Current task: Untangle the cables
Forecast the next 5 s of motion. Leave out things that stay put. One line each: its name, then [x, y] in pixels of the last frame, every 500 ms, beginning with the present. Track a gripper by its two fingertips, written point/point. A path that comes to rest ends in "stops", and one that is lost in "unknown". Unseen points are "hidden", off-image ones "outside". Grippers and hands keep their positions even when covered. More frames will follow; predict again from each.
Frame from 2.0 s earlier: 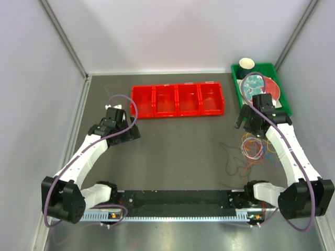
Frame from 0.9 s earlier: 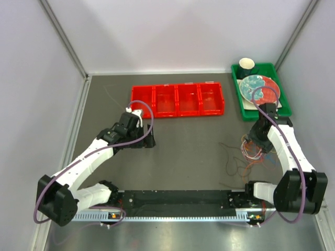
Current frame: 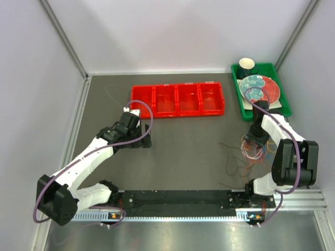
thin pink cable: [253, 148] [253, 146] [253, 145] [249, 125] [239, 96] [224, 67] [217, 87] [214, 98] [214, 101] [214, 103] [215, 104]
yellow cable: [259, 141] [260, 140] [260, 140] [262, 136] [261, 133] [258, 135] stops
robot's right gripper: [251, 144]/[258, 148] [255, 140]/[256, 140] [254, 141]/[254, 141] [252, 100]/[253, 100] [250, 53]/[250, 53] [237, 27]/[237, 27] [223, 48]/[223, 48] [218, 65]/[218, 65] [214, 83]/[214, 83] [225, 91]/[225, 91] [214, 86]/[218, 88]

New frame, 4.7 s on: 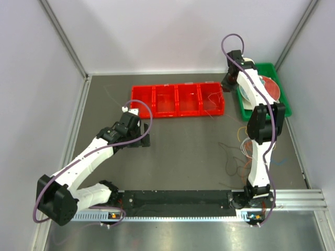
thin pink cable: [215, 104] [215, 105] [215, 105] [215, 105] [215, 105] [215, 105] [220, 105] [218, 98] [215, 92] [220, 100] [221, 101]
robot's right gripper: [225, 91]/[225, 91] [210, 81]/[221, 86] [238, 106]/[250, 112] [244, 134]/[252, 138] [244, 135]/[251, 138] [249, 137]/[249, 137] [243, 102]/[243, 102] [234, 66]/[234, 66] [218, 57]/[218, 57] [237, 85]/[237, 85] [239, 79]/[239, 79]

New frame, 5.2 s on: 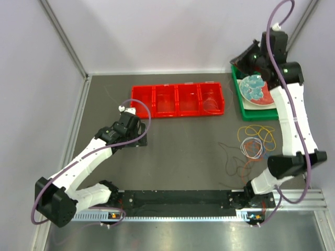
thin pink cable: [218, 96] [213, 90] [211, 95] [213, 98] [213, 99] stops
thin dark brown cable: [235, 161] [235, 161] [235, 161] [235, 161] [235, 161] [235, 161] [235, 161] [235, 161] [231, 153] [216, 107] [206, 78]
robot's right gripper: [232, 62]/[232, 62] [212, 54]/[212, 54] [205, 69]/[205, 69] [215, 90]/[215, 90] [213, 86]/[216, 88] [217, 83]/[226, 88] [225, 119]/[236, 125] [216, 143]/[226, 148] [218, 139]/[218, 139] [212, 66]/[212, 66] [200, 45]/[200, 45]

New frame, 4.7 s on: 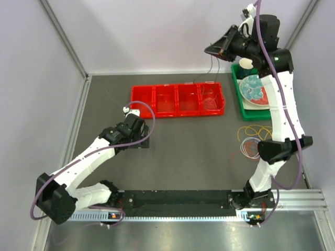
thin dark brown cable: [208, 83] [205, 74] [200, 73] [187, 85] [189, 95] [189, 97] [191, 97] [190, 99] [189, 103] [188, 100] [188, 100]
robot's right gripper: [205, 51]/[205, 51] [199, 42]/[199, 42] [192, 41]/[192, 41] [178, 56]/[179, 56] [177, 73]/[177, 73] [187, 81]/[187, 81] [199, 77]/[199, 77] [198, 79]/[198, 79] [189, 100]/[190, 100] [184, 83]/[191, 86] [201, 83]/[211, 86]

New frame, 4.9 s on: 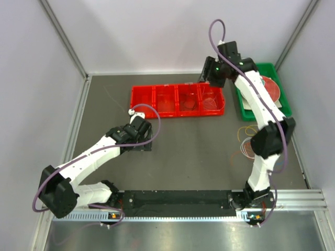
yellow cable: [258, 135] [258, 135] [258, 135] [257, 135] [252, 135] [248, 135] [248, 135] [248, 135] [248, 135] [241, 131] [223, 113]
coiled white cable: [252, 149] [252, 149] [252, 149] [246, 146] [217, 135] [191, 127] stops
orange cable: [248, 153] [248, 153] [248, 153] [244, 151] [213, 145] [187, 140] stops
blue cable: [268, 154] [268, 154] [268, 154] [261, 151] [224, 144] [191, 138] stops
robot's right gripper: [199, 82]/[209, 85] [234, 113]/[251, 124] [245, 139]/[260, 151] [244, 141]/[252, 147] [211, 131]/[211, 131] [190, 121]/[208, 127] [222, 126]/[238, 135] [237, 134]/[253, 141] [242, 134]/[255, 139] [244, 134]/[244, 134] [222, 112]/[222, 112]

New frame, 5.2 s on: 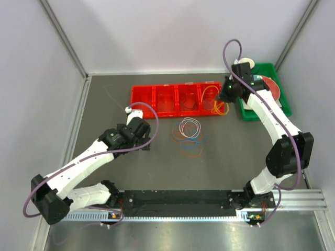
yellow cable: [216, 102] [202, 80] [191, 86] [187, 93] [186, 98] [190, 97] [194, 96] [195, 95] [195, 99] stops
robot's left gripper: [127, 143]/[146, 144] [124, 142]/[142, 142] [124, 142]/[143, 142] [124, 142]/[143, 142] [124, 142]/[142, 142] [124, 142]/[142, 142] [124, 142]/[142, 142] [124, 142]/[142, 142] [124, 142]/[142, 142] [129, 143]/[147, 145] [148, 134]/[165, 138]
robot's right gripper: [216, 99]/[216, 99] [202, 75]/[202, 75] [190, 78]/[190, 78] [186, 89]/[186, 89] [186, 100]/[186, 100] [196, 100]/[196, 100] [201, 100]/[201, 100] [201, 95]/[201, 95] [191, 96]/[193, 97] [190, 85]/[199, 88] [204, 101]/[213, 103]

